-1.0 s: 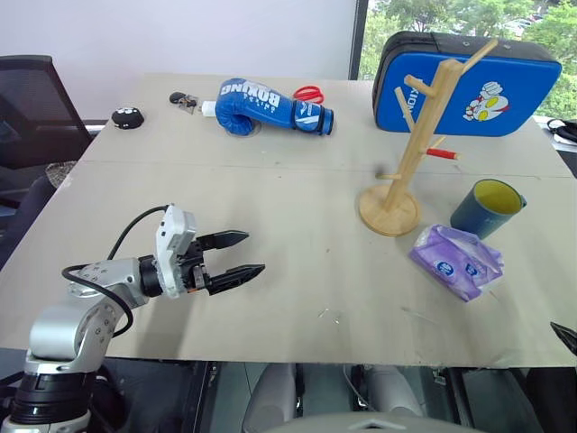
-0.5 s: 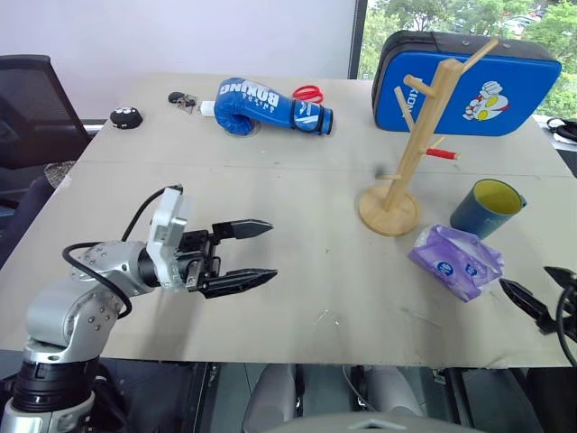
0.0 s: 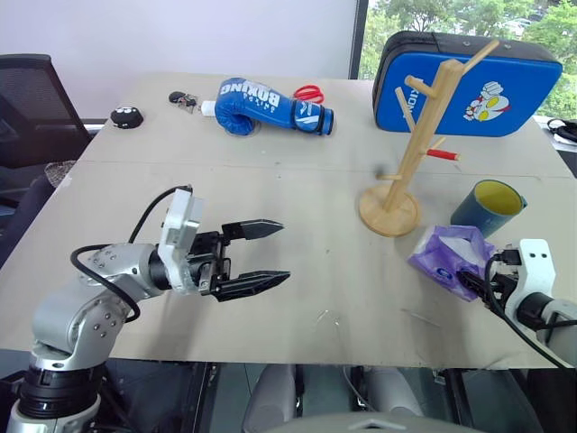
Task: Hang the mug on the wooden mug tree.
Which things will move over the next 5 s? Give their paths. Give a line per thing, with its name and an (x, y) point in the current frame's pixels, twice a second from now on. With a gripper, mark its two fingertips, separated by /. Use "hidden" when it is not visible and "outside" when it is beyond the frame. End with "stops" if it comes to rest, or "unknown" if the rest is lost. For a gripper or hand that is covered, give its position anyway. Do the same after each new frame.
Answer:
teal mug with yellow interior: (487, 208) (483, 207) (482, 207) (486, 208) (482, 206) (476, 204) (469, 201) (469, 204) (472, 198) (456, 184) (440, 174)
purple tissue pack: (453, 261) (509, 255) (563, 228) (550, 206) (545, 205) (541, 203) (542, 203) (543, 203) (540, 203) stops
left gripper: (284, 226)/(290, 273) (286, 222)/(296, 268) (292, 218)/(302, 263) (294, 214)/(305, 259) (295, 214)/(304, 260) (291, 218)/(301, 266) (290, 217)/(300, 266) (292, 215)/(303, 263) (288, 211)/(298, 261) (270, 207)/(278, 259) (267, 206)/(277, 255)
right gripper: (456, 273)/(480, 265) (481, 278)/(490, 273) outside (540, 220)/(553, 212) (508, 215)/(535, 202) (495, 207)/(520, 195) (491, 202)/(507, 190) (493, 203)/(504, 192) (505, 188)/(511, 178) (487, 161)/(491, 152) (465, 148)/(470, 139)

